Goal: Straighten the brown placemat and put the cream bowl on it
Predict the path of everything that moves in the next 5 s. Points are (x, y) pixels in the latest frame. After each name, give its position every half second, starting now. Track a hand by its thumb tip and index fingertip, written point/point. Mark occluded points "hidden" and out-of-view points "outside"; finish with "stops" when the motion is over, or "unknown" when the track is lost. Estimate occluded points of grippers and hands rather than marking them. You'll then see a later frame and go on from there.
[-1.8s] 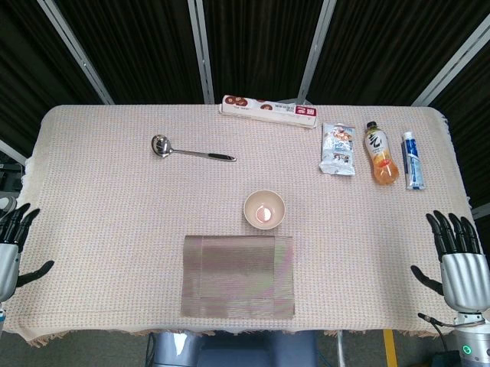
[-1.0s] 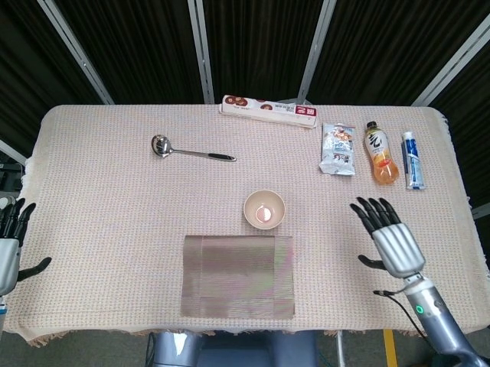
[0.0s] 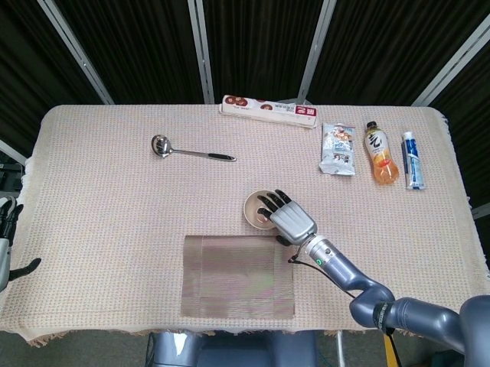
cream bowl: (264, 209) (264, 208) (279, 199) (329, 186) (354, 202) (358, 206) stops
left robot hand: (40, 260)/(22, 205) (39, 259)/(20, 205) (38, 259)/(19, 205) (42, 260)/(23, 205) (46, 261)/(29, 206) (88, 265)/(92, 213) (148, 284)/(162, 256) (174, 302)/(192, 287) (175, 311)/(193, 298) (179, 312)/(196, 301) (186, 311)/(201, 302)
right robot hand: (277, 237)/(258, 212) (275, 228)/(268, 219) (292, 213)/(289, 206) (342, 199)/(340, 193) (364, 220)/(360, 204) (380, 238)/(387, 189) (392, 256)/(402, 201) (398, 263)/(410, 208) stops

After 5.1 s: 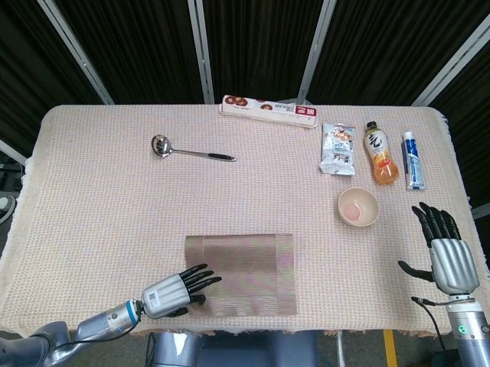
brown placemat: (240, 275) (240, 275) (240, 275) (242, 275) (242, 275) (242, 270) (236, 256) (222, 217) (220, 219) stops
left robot hand: (187, 310)/(202, 303) (183, 310)/(198, 302) (184, 301)/(198, 293) (188, 305)/(204, 297) (190, 304)/(199, 299) (199, 284)/(206, 279) (191, 217)/(197, 205) (160, 171)/(158, 158) (130, 187)/(123, 148) (83, 214)/(69, 157) (66, 240)/(51, 183)
right robot hand: (399, 262)/(412, 206) (399, 262)/(413, 206) (399, 261)/(413, 206) (400, 261)/(413, 206) (400, 261)/(413, 206) (400, 261)/(413, 206) (399, 261)/(413, 206) (393, 263)/(402, 208) (364, 270)/(359, 217) (323, 278)/(299, 232) (287, 283)/(253, 247)

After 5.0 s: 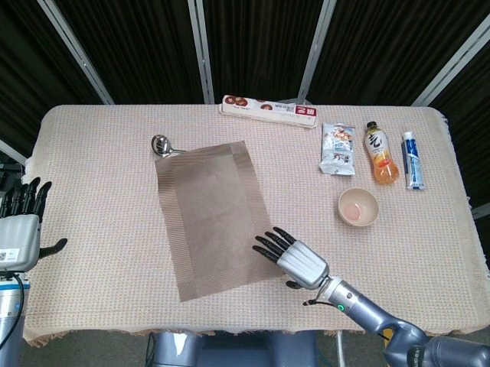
brown placemat: (218, 220) (218, 220) (218, 220) (217, 219) (216, 217) (215, 216) (214, 215) (227, 228) (253, 244) (282, 231) (286, 217)
left robot hand: (66, 240)/(51, 183) (66, 240)/(50, 182) (68, 241)/(53, 183) (70, 242)/(55, 184) (71, 242)/(56, 184) (71, 242)/(57, 184) (72, 242)/(57, 185) (73, 243)/(59, 185) (75, 243)/(62, 186) (78, 244)/(67, 186) (82, 243)/(74, 185)
right robot hand: (287, 283)/(253, 247) (278, 280)/(244, 249) (282, 279)/(249, 248) (279, 274)/(248, 242) (276, 270)/(246, 238) (274, 265)/(244, 233) (270, 259)/(253, 241) (272, 261)/(264, 254) (301, 267)/(295, 261) (330, 225)/(322, 214) (353, 178)/(330, 146)

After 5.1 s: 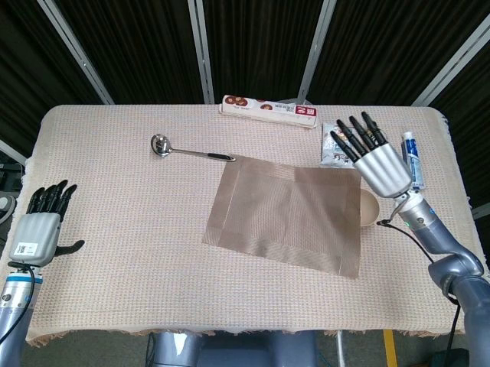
brown placemat: (286, 215) (286, 215) (286, 215) (286, 215) (286, 215) (287, 215) (287, 216) (280, 226) (254, 248) (238, 259) (234, 260)
left robot hand: (83, 242)/(76, 185) (132, 243)/(146, 199) (182, 242)/(204, 212) (195, 242)/(215, 218) (207, 241)/(225, 222) (207, 237)/(224, 220) (214, 237)/(217, 235) (208, 254)/(212, 253) (184, 288)/(188, 287) (164, 303)/(173, 294) (148, 314)/(179, 269)
right robot hand: (358, 169)/(332, 132) (387, 217)/(388, 164) (392, 268)/(403, 211) (390, 268)/(401, 212) (389, 268)/(400, 213) (389, 268)/(401, 213) (387, 268)/(400, 213) (387, 270)/(400, 213) (385, 272)/(398, 215) stops

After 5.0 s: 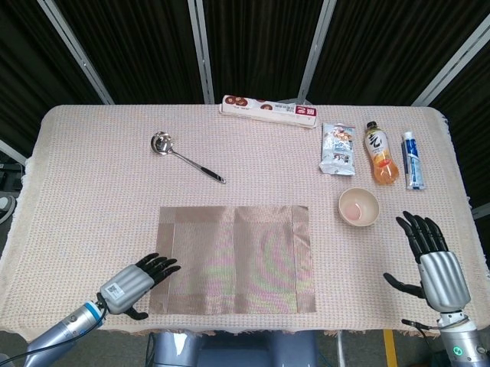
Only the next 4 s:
cream bowl: (358, 207) (358, 207) (358, 207) (358, 207) (358, 203) (345, 191) (275, 209) (224, 240) (216, 251)
left robot hand: (147, 315)/(180, 268) (118, 267)/(130, 212) (91, 250)/(92, 193) (87, 246)/(87, 190) (89, 248)/(88, 191) (89, 248)/(86, 190) (87, 247)/(84, 189) (83, 246)/(80, 188) (84, 246)/(80, 189)
right robot hand: (384, 274)/(397, 218) (380, 267)/(387, 211) (363, 243)/(365, 194) (358, 231)/(357, 194) (361, 221)/(361, 210) (351, 213)/(352, 205) (292, 228)/(289, 221) (245, 253)/(239, 248) (235, 261)/(228, 257)

